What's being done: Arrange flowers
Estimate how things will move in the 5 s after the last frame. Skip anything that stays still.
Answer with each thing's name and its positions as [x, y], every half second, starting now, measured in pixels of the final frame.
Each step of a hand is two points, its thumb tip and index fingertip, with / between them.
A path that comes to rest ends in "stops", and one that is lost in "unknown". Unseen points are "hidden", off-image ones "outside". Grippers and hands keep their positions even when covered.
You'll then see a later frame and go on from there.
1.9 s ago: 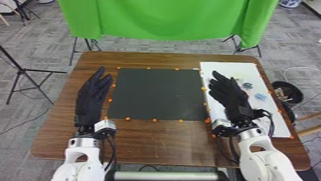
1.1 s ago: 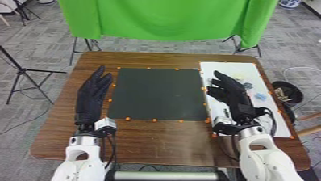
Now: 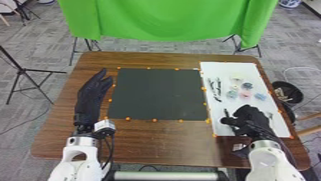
slender green leaf sprig: [230, 121] [230, 121] [229, 121] [227, 121] [227, 121] [226, 121] [224, 122] [225, 121] [227, 120] [230, 112] [210, 97]
left black-gloved robot hand: [111, 78]/[105, 69] [111, 79]/[106, 70] [112, 80]/[106, 71] [113, 80]/[107, 71] [113, 80]/[108, 71] [114, 79]/[109, 71] [115, 80]/[110, 71] [117, 81]/[111, 72] [118, 82]/[112, 72] [118, 82]/[113, 73] [102, 82]/[96, 73]
right black-gloved robot hand: [222, 121]/[234, 114] [227, 126]/[235, 120] [228, 128]/[233, 122] [226, 125]/[232, 119] [224, 117]/[233, 112] [221, 121]/[232, 117] [222, 126]/[228, 121] [223, 125]/[228, 120] [227, 124]/[231, 119] [230, 117]/[234, 112] [211, 104]/[215, 98]

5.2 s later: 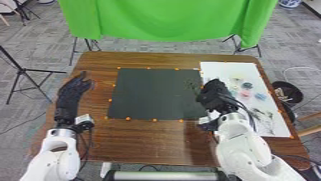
slender green leaf sprig: [196, 90] [170, 87] [145, 83] [135, 92] [135, 99] [133, 104] [132, 105] stops
left black-gloved robot hand: [91, 82]/[84, 73] [83, 81]/[78, 73] [74, 80]/[72, 72] [79, 84]/[77, 77] [81, 85]/[80, 77] [85, 89]/[84, 81] [91, 90]/[90, 83] [93, 90]/[92, 82] [95, 89]/[94, 82] stops
right black-gloved robot hand: [197, 99]/[202, 92] [170, 91]/[175, 84] [143, 83]/[148, 75] [136, 96]/[140, 89] [136, 102]/[139, 96] [134, 106]/[137, 101] [132, 107]/[135, 102] [132, 107]/[134, 102] [131, 106]/[134, 101] [127, 103]/[134, 99] [126, 98]/[136, 94]

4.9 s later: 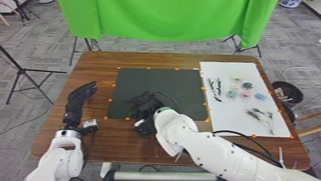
branched sprig with yellow-green buds: [261, 119] [261, 119] hidden [261, 119] [263, 120] [268, 113] [232, 100] [186, 86] [165, 91] [154, 97] [150, 98]
left black-gloved robot hand: [97, 89]/[95, 82] [92, 89]/[90, 82] [89, 90]/[87, 83] [89, 90]/[87, 83] [90, 90]/[88, 83] [91, 90]/[89, 83] [91, 91]/[89, 84] [91, 91]/[89, 84] [93, 92]/[92, 84] [96, 91]/[95, 84] [98, 90]/[97, 83]
right black-gloved robot hand: [125, 102]/[135, 98] [152, 79]/[163, 73] [204, 71]/[215, 66] [243, 100]/[256, 94] [257, 115]/[267, 111] [264, 109]/[270, 104] [230, 96]/[235, 90] [185, 83]/[189, 76] [163, 88]/[168, 81] [152, 93]/[158, 87] [148, 94]/[154, 88]

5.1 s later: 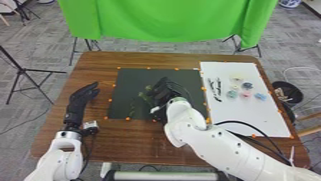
robot's right hand: [150, 97] [149, 99] [148, 100] [151, 101] [153, 99] [151, 100] [151, 99] [152, 101] [153, 99] [154, 103] [155, 93]

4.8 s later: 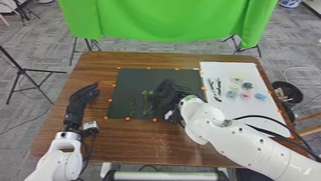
right black-gloved robot hand: [148, 98]/[157, 90] [137, 89]/[148, 81] [134, 109]/[139, 102] [142, 112]/[149, 104] [141, 110]/[147, 103] [140, 109]/[145, 103] [139, 108]/[147, 101] [141, 105]/[152, 98] [151, 92]/[163, 86] [209, 89]/[223, 84] [251, 86]/[266, 81]

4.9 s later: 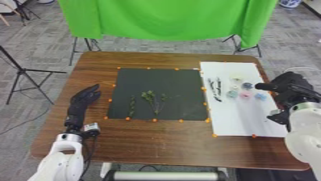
dark green forked leafy sprig: [216, 89] [216, 89] [216, 89] [216, 89] [216, 89] [218, 90] [212, 87] [207, 85] [199, 86] [186, 93] [181, 100]
right black-gloved robot hand: [256, 86]/[272, 82] [231, 84]/[244, 76] [206, 82]/[216, 69] [205, 87]/[215, 76] [207, 95]/[212, 84] [216, 95]/[217, 87] [213, 92]/[214, 85] [209, 88]/[212, 82] [202, 87]/[205, 81] [188, 88]/[192, 81] [183, 97]/[186, 89]

